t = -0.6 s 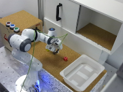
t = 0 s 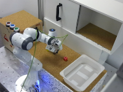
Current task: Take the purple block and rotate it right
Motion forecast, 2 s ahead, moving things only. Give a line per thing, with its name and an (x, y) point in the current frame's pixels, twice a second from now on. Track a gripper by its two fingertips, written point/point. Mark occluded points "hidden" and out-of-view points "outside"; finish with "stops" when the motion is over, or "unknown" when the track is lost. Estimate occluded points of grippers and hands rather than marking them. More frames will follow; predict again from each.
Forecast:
gripper: (57, 51)/(54, 49) (58, 50)/(57, 49) (60, 48)/(58, 47) (56, 49)/(55, 47) (56, 49)/(56, 48)

